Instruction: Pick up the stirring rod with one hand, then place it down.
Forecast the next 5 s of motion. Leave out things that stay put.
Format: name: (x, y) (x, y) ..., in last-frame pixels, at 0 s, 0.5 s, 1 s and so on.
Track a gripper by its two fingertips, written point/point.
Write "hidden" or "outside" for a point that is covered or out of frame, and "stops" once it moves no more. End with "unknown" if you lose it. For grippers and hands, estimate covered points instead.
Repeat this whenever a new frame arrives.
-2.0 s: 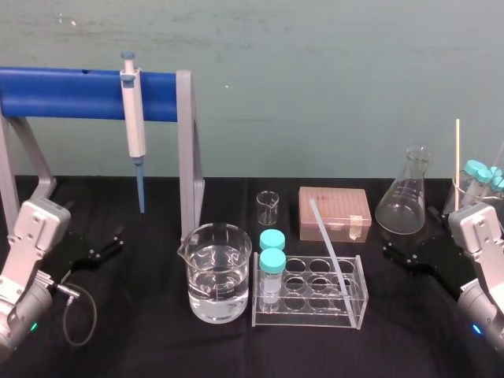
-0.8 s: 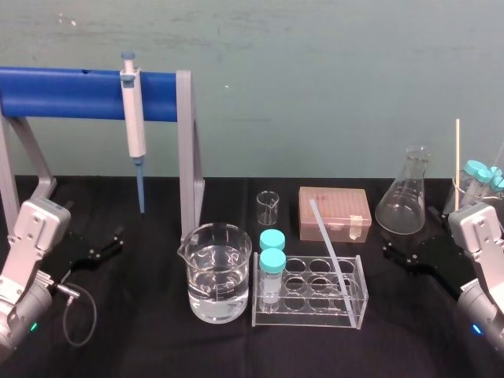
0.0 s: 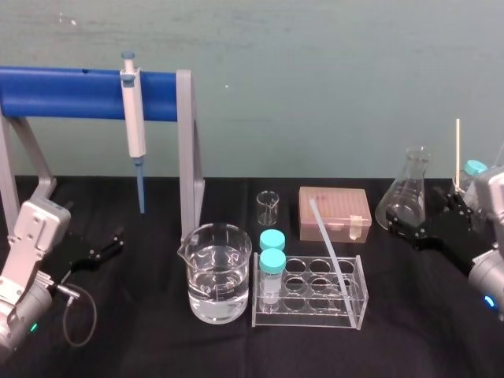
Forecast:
white stirring rod: (334, 263) (334, 263) (334, 263) (334, 263) (334, 263) (334, 263) (334, 263) (337, 250) (343, 228) (349, 204) (352, 170)
robot's right gripper: (387, 212)/(430, 194) (347, 207)/(381, 189) (312, 235)/(341, 213) (299, 249)/(328, 225) (299, 251)/(328, 226) (304, 245)/(323, 230) (313, 240)/(318, 235) (316, 229)/(319, 227) (327, 205)/(329, 203) (344, 168)/(347, 166) (352, 99)/(356, 97)

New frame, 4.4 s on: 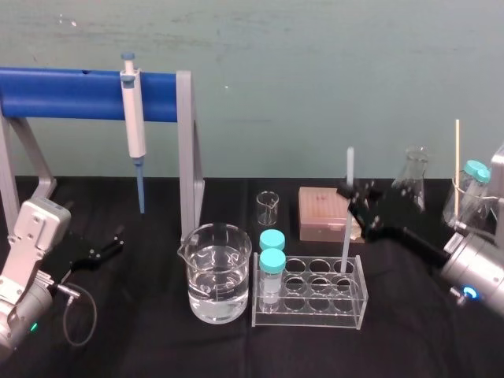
white stirring rod: (348, 211) (351, 177) (355, 142) (356, 121) (354, 122) (354, 123) (353, 124) (353, 129) (354, 155) (355, 202) (352, 225)
robot's right gripper: (340, 185)/(343, 183) (353, 105)/(356, 102) (351, 97)/(354, 94) (349, 97)/(353, 94) (348, 98)/(351, 95) (348, 99)/(351, 97) (347, 100)/(351, 98) (347, 100)/(350, 97) (340, 143)/(343, 140) (348, 190)/(351, 188) (342, 204)/(344, 202)

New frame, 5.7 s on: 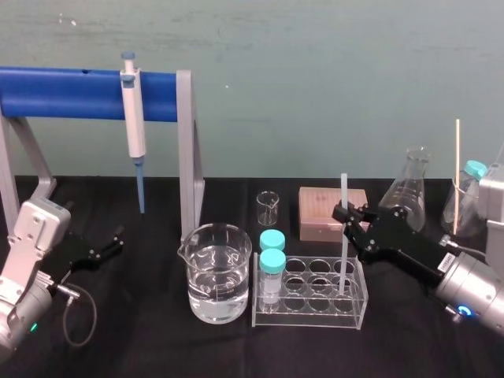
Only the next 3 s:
white stirring rod: (344, 235) (342, 246) (340, 257) (338, 259) (335, 262) stops
robot's right gripper: (334, 212)/(337, 209) (330, 225)/(333, 222) (327, 232)/(330, 230) (325, 233)/(331, 228) (316, 238)/(336, 220) (373, 201)/(415, 190) (395, 229)/(439, 223)

